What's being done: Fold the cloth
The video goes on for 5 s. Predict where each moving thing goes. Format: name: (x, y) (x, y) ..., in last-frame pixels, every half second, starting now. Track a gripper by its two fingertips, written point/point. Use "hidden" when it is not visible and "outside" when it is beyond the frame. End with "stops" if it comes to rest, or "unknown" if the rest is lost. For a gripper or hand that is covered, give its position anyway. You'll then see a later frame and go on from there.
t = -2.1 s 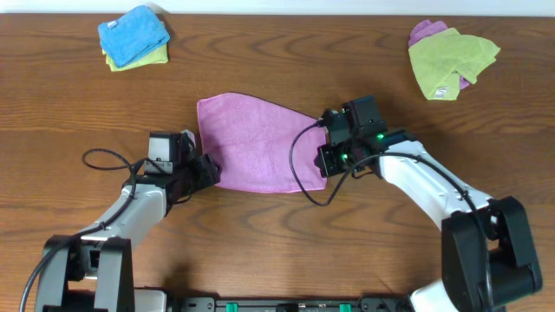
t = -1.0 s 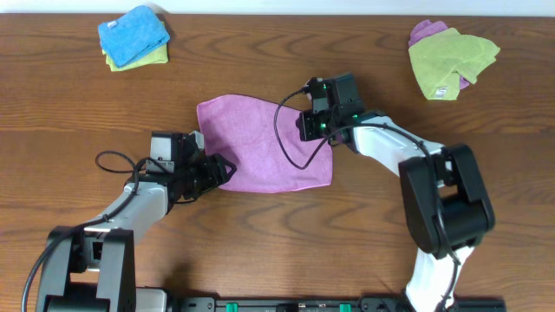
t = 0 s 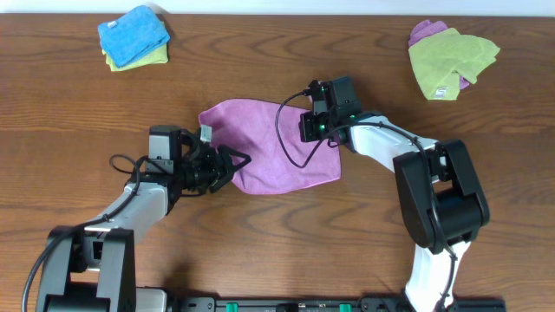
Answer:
purple cloth: (272, 146) (278, 148) (278, 151) (274, 154) (276, 160) (278, 167) (278, 167) (278, 167) (277, 166) (264, 169) (256, 173)
robot's left gripper: (240, 169)/(251, 159) (247, 170)/(254, 156) (253, 168)/(256, 153) (232, 200)/(244, 191) (221, 186)/(234, 180) (217, 152)/(227, 148) (225, 131)/(225, 130) (227, 134)/(228, 134) (228, 131)/(228, 131) (223, 128)/(223, 128) (217, 127)/(218, 127)
robot's right gripper: (300, 125)/(300, 125) (301, 126)/(301, 126) (301, 127)/(301, 127) (302, 129)/(302, 129) (308, 147)/(308, 147) (323, 125)/(323, 125) (348, 170)/(348, 170) (344, 199)/(344, 199) (338, 191)/(338, 191) (322, 203)/(322, 203) (312, 233)/(312, 233)

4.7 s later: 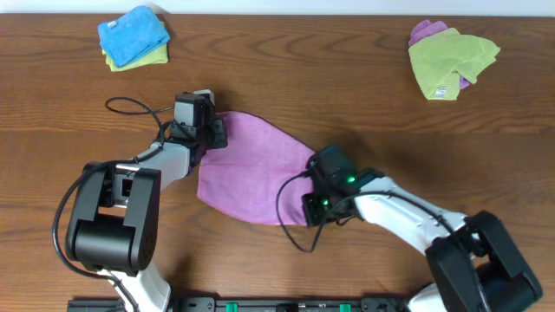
robot's right gripper: (306, 218)/(306, 218) (313, 232)/(313, 232) (289, 187)/(307, 183) (321, 149)/(343, 150) (308, 166)/(328, 168) (301, 162)/(319, 164) (287, 142)/(300, 145) (289, 149)/(299, 153) (309, 157)/(326, 161) (314, 165)/(333, 167) (311, 167)/(330, 168)

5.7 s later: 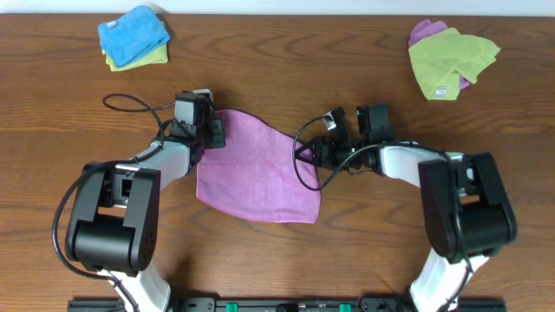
purple cloth: (256, 168) (257, 168) (259, 167) (260, 167) (260, 168) (260, 168) (260, 168) (260, 168) (260, 168) (258, 166) (282, 132)
robot's left gripper: (217, 127)/(218, 127) (217, 126)/(218, 126) (217, 126)/(218, 126) (217, 127)/(218, 127) (223, 129)/(224, 129) (226, 131)/(227, 131) (214, 109)/(215, 109) (210, 122)/(211, 122) (210, 123)/(211, 123) (203, 122)/(203, 122) (196, 121)/(197, 121)
robot's right gripper: (294, 155)/(306, 159) (278, 147)/(288, 151) (268, 120)/(272, 123) (266, 115)/(269, 117) (299, 122)/(305, 130) (315, 131)/(329, 133) (330, 152)/(349, 153) (318, 162)/(339, 159) (308, 162)/(322, 160) (312, 157)/(312, 157) (310, 88)/(310, 88)

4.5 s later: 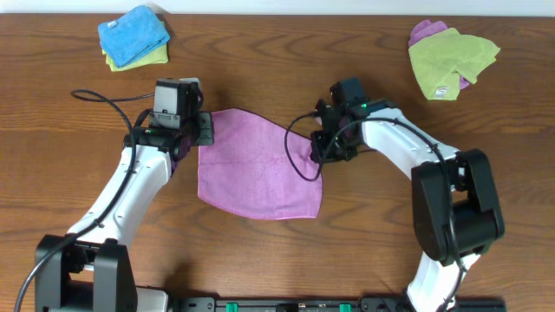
purple cloth: (258, 166) (282, 132) (282, 133) (267, 156) (265, 160) stops
robot's left gripper: (203, 122)/(203, 122) (196, 121)/(197, 121) (196, 120)/(196, 120) (114, 117)/(115, 116) (152, 125)/(153, 125) (216, 156)/(217, 156) (230, 166)/(232, 166) (227, 165)/(231, 165) (220, 162)/(224, 162) (218, 161)/(223, 161) (215, 157)/(217, 157)
robot's right gripper: (312, 157)/(312, 157) (310, 88)/(310, 88) (331, 44)/(331, 44) (251, 149)/(283, 122) (294, 130)/(313, 120) (318, 125)/(339, 119) (308, 121)/(324, 116) (303, 120)/(317, 118) (303, 115)/(316, 114) (308, 119)/(320, 119) (311, 117)/(311, 117)

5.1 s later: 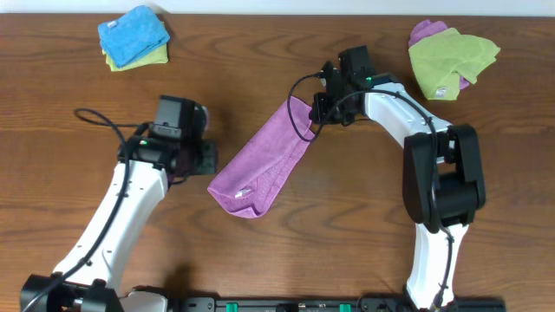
purple cloth: (265, 160) (265, 154) (263, 152) (261, 150) (259, 148) (259, 148) (269, 144) (292, 134) (303, 126) stops
robot's left gripper: (208, 155)/(209, 155) (145, 145)/(146, 145) (145, 142)/(148, 141) (205, 152)/(205, 152) (208, 158)/(209, 158) (209, 155)/(209, 155) (209, 155)/(209, 155) (209, 152)/(209, 152) (209, 140)/(210, 140) (229, 138)/(230, 138) (286, 140)/(287, 140)
robot's right gripper: (310, 116)/(310, 116) (266, 75)/(266, 75) (271, 98)/(281, 98) (305, 125)/(305, 125) (307, 126)/(307, 126) (301, 133)/(301, 133) (300, 135)/(300, 135) (343, 111)/(343, 111) (330, 93)/(330, 93) (350, 70)/(350, 70) (414, 156)/(414, 156)

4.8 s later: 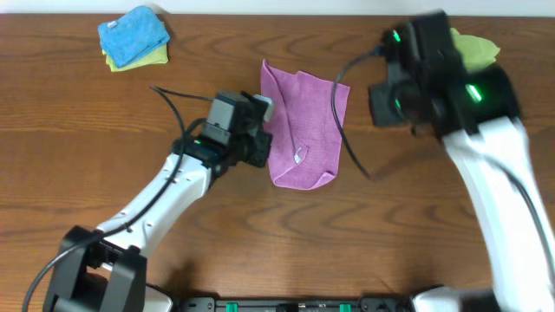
robot's left gripper: (272, 139)/(272, 140) (294, 148)/(294, 149) (309, 135)/(309, 136) (292, 152)/(293, 153) (271, 155)/(271, 156) (270, 155)/(271, 155) (254, 117)/(255, 117) (278, 139)/(286, 142) (278, 167)/(286, 171) (280, 151)/(295, 159) (284, 149)/(297, 156)
robot's right gripper: (386, 103)/(386, 103) (405, 218)/(405, 218) (391, 222)/(391, 222) (387, 215)/(387, 215) (380, 207)/(380, 207) (339, 190)/(339, 190) (340, 192)/(340, 192) (420, 195)/(438, 197) (436, 223)/(462, 226) stops

